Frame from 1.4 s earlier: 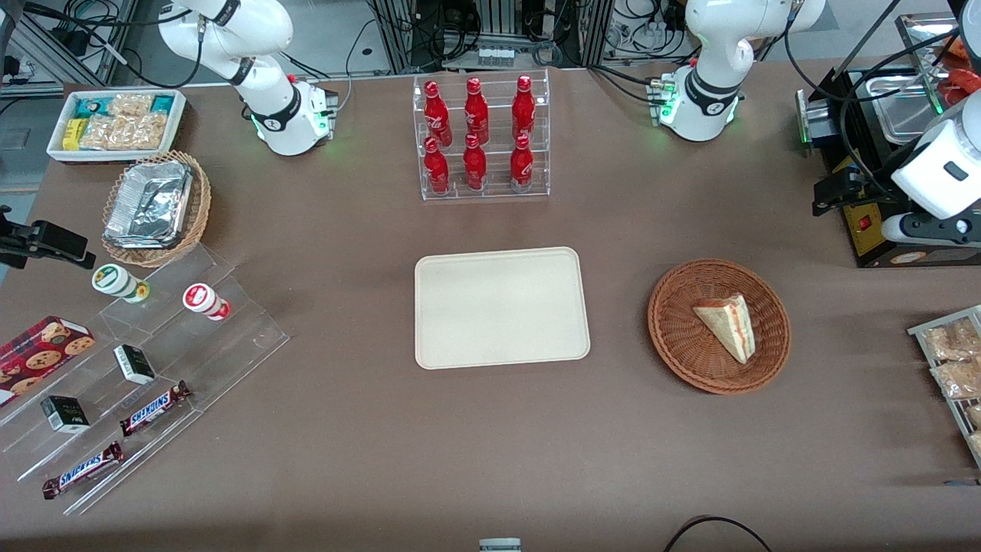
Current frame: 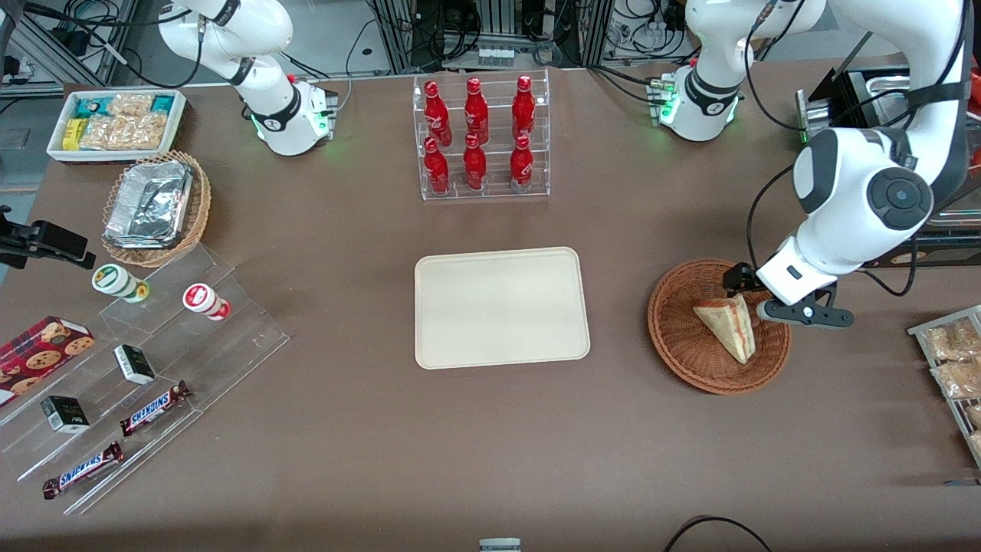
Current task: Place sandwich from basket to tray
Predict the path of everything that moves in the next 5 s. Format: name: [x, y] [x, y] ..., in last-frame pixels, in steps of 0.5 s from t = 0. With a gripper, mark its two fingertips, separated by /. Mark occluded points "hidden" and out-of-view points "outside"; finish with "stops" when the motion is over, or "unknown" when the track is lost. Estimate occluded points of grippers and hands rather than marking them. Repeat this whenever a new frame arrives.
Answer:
triangular sandwich: [730, 325] [730, 325] [730, 325] [730, 325] [728, 325] [697, 321] [638, 320] [553, 323] [521, 318] [514, 316] [508, 314]
gripper: [731, 294]/[781, 300] [726, 310]/[770, 305] [724, 320]/[755, 296] [716, 324]/[744, 300] [724, 324]/[736, 313] [713, 311]/[719, 307] [637, 309]/[645, 307] [546, 310]/[553, 309] [511, 304]/[517, 302] [499, 303]/[505, 301] [497, 302]/[505, 300]

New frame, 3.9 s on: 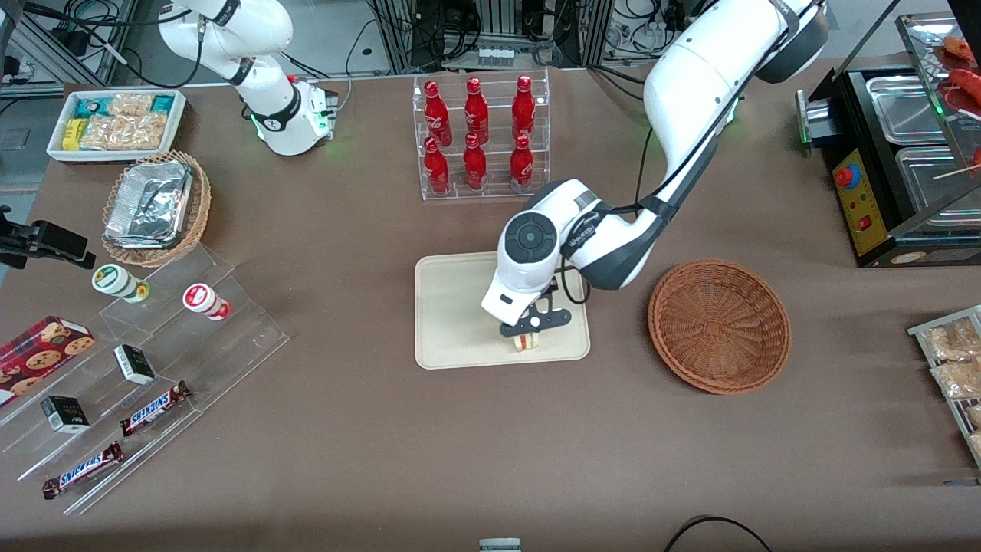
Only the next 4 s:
triangular sandwich: [523, 319] [516, 317] [509, 315] stops
gripper: [517, 303]/[524, 302] [501, 304]/[507, 302] [499, 302]/[505, 300] [481, 305]/[509, 298] [482, 308]/[526, 295] [554, 323]/[602, 312] [628, 333]/[679, 325] [692, 309]/[747, 303] [759, 264]/[817, 269]

